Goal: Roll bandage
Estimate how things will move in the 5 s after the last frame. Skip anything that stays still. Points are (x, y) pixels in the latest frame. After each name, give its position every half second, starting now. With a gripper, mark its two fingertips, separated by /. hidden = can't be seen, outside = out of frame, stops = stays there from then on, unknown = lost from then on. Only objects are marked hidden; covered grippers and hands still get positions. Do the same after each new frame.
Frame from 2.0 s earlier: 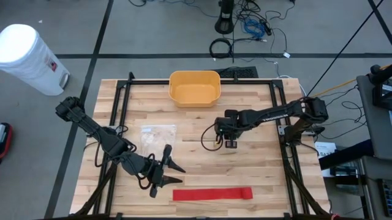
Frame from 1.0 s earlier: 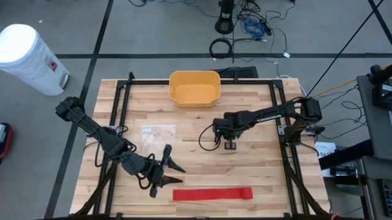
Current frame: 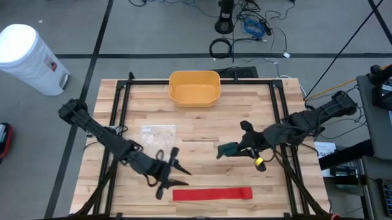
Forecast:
green elastic band: (227, 150) (228, 160) (230, 171) (231, 170) (230, 169) (230, 167) (230, 166) (228, 165) (222, 158) (217, 158) (213, 162)
robot's left gripper: (192, 176)/(188, 186) (207, 181)/(206, 191) (205, 192)/(201, 202) (210, 180)/(209, 193) (212, 169)/(213, 186) (213, 159)/(216, 176) (215, 154)/(218, 168) (217, 153)/(219, 162) (214, 143)/(214, 144) (203, 143)/(203, 143) (204, 162)/(204, 163)
robot's right gripper: (231, 155)/(231, 154) (234, 167)/(233, 165) (235, 178)/(235, 176) (236, 178)/(236, 176) (234, 177)/(233, 175) (233, 174)/(232, 172) (233, 174)/(232, 172) (233, 174)/(232, 172) (231, 176)/(231, 174) (229, 173)/(229, 171) (220, 168)/(220, 166)

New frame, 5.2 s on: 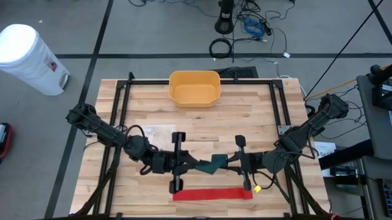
green elastic band: (213, 164) (209, 164) (208, 167) (209, 169) (209, 169) (209, 161) (210, 154) (212, 159) (215, 172) (217, 177) (217, 176)
robot's left gripper: (202, 168)/(202, 168) (204, 176)/(204, 177) (203, 188)/(203, 189) (206, 194)/(206, 194) (207, 193)/(207, 193) (208, 193)/(206, 200) (209, 194)/(203, 211) (195, 172)/(195, 191) (194, 176)/(193, 195) (200, 184)/(200, 198) (203, 180)/(204, 185)
robot's right gripper: (219, 167)/(219, 165) (212, 162)/(212, 160) (210, 158)/(210, 156) (210, 157)/(210, 155) (210, 157)/(210, 155) (210, 157)/(210, 155) (209, 156)/(209, 154) (211, 159)/(211, 157) (217, 179)/(216, 177) stops

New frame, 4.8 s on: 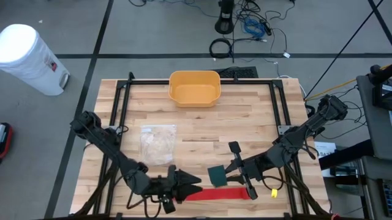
green elastic band: (217, 176) (217, 175) (217, 177) (216, 176) (215, 175) (213, 174) (213, 174) (212, 176) (207, 179) (203, 186) (200, 189)
robot's left gripper: (201, 182)/(202, 190) (206, 174)/(207, 178) (206, 181)/(207, 185) (210, 174)/(210, 178) (210, 175)/(211, 178) (210, 175)/(210, 177) (210, 176)/(210, 177) (209, 179)/(209, 179) (207, 180)/(207, 181) (200, 187)/(200, 189) (197, 193)/(198, 194)
robot's right gripper: (218, 181)/(217, 178) (218, 180)/(217, 178) (218, 181)/(217, 178) (217, 180)/(216, 178) (214, 178)/(214, 176) (213, 178)/(212, 176) (213, 178)/(212, 176) (218, 180)/(216, 172) (218, 183)/(217, 175) (214, 195)/(213, 187) (205, 201)/(204, 193)

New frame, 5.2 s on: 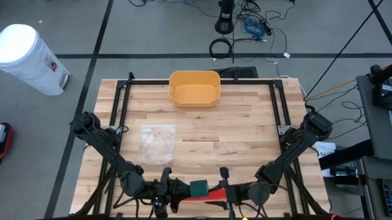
green elastic band: (199, 189) (198, 193) (196, 197) (195, 200) (194, 200) (194, 200) (194, 201) (195, 201) (196, 201) (199, 200) (201, 199)
robot's left gripper: (197, 194)/(197, 195) (196, 195)/(196, 196) (193, 202)/(193, 204) (190, 207)/(190, 208) (186, 216)/(186, 217) (187, 213)/(187, 215) outside outside (191, 219)/outside (192, 215)/(192, 218) (197, 208)/(197, 210)
robot's right gripper: (205, 202)/(204, 194) (201, 197)/(200, 196) (200, 193)/(200, 193) (201, 190)/(201, 190) (198, 182)/(198, 182) (200, 181)/(200, 181) (199, 179)/(199, 179) (200, 177)/(200, 177) (196, 177)/(196, 177) (197, 182)/(197, 182) (199, 189)/(199, 189)

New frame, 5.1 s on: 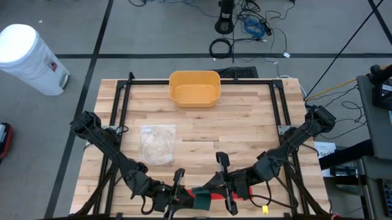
green elastic band: (202, 199) (203, 195) (204, 193) (205, 193) (206, 194) (206, 194) (206, 193) (205, 184) (200, 180) (194, 183) (194, 183)
robot's left gripper: (198, 207)/(197, 209) (201, 199)/(200, 201) (202, 196)/(202, 199) (202, 196)/(202, 198) (203, 195)/(202, 197) (203, 195)/(202, 197) (203, 194)/(202, 196) (203, 188)/(202, 190) (199, 185)/(199, 187) (190, 194)/(190, 196) (190, 194)/(190, 197)
robot's right gripper: (200, 191)/(200, 191) (203, 195)/(203, 195) (204, 199)/(204, 197) (206, 202)/(205, 201) (207, 204)/(206, 203) (207, 206)/(207, 205) (208, 207)/(206, 203) (208, 208)/(206, 201) (214, 197)/(214, 190) (210, 194)/(209, 187) (202, 188)/(202, 180)

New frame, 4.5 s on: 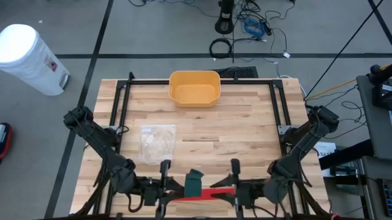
robot's left gripper: (190, 194)/(190, 196) (190, 194)/(190, 197) (190, 194)/(190, 197) (190, 194)/(190, 197) (190, 195)/(189, 198) (189, 200)/(188, 202) (190, 200)/(189, 202) (192, 197)/(191, 199) (195, 189)/(195, 191) (197, 184)/(197, 186) (197, 184)/(196, 186)
robot's right gripper: (210, 194)/(209, 187) (202, 188)/(202, 180) (203, 190)/(203, 177) (204, 186)/(205, 174) (198, 179)/(199, 169) (198, 173)/(198, 172) (199, 172)/(199, 172) (201, 182)/(201, 182) (201, 185)/(201, 185) (202, 189)/(202, 189) (203, 193)/(203, 193)

